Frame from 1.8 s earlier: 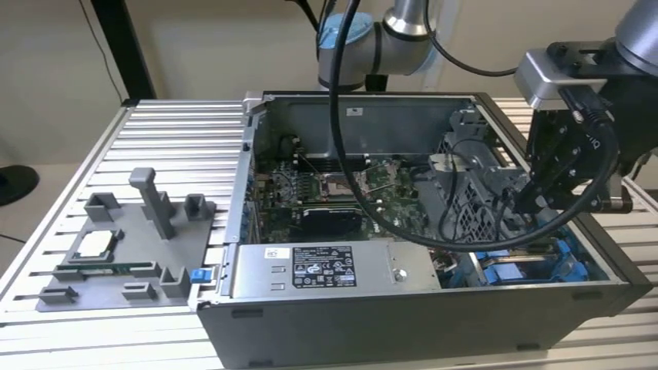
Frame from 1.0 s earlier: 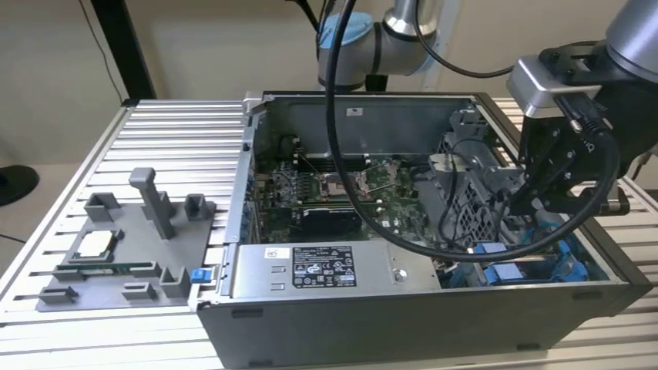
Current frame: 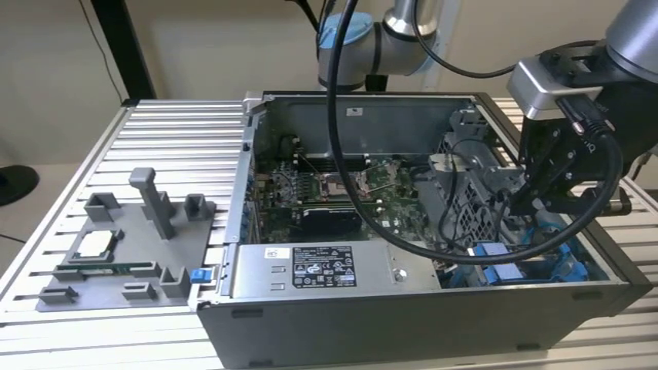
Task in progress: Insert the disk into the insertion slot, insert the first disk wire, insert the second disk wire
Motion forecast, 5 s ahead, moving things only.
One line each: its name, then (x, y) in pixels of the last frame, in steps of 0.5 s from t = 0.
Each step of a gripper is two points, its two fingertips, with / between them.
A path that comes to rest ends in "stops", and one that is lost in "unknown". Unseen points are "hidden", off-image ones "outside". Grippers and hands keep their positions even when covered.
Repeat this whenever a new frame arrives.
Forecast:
hard disk in blue caddy: (515, 234) (515, 235) (515, 237) (514, 240) (514, 244) (514, 247) (515, 250) (516, 254) stops
gripper: (523, 207)/(523, 207) (523, 207)/(523, 207) (525, 208)/(525, 208) (525, 212)/(525, 212) (524, 218)/(524, 218) (524, 221)/(524, 221) (526, 225)/(526, 225) (530, 231)/(530, 231) stops

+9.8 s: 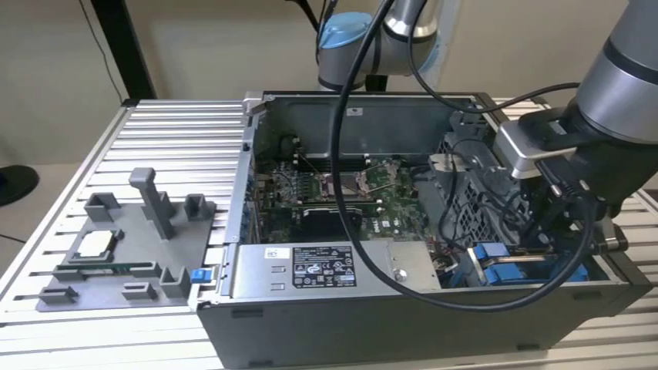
gripper: (533, 239)/(533, 239) (534, 239)/(534, 239) (534, 238)/(534, 238) (533, 238)/(533, 238) (532, 238)/(532, 238) (532, 238)/(532, 238) (532, 239)/(532, 239) (532, 240)/(532, 240) (531, 241)/(531, 241) (520, 201)/(559, 266) (528, 188)/(570, 253)

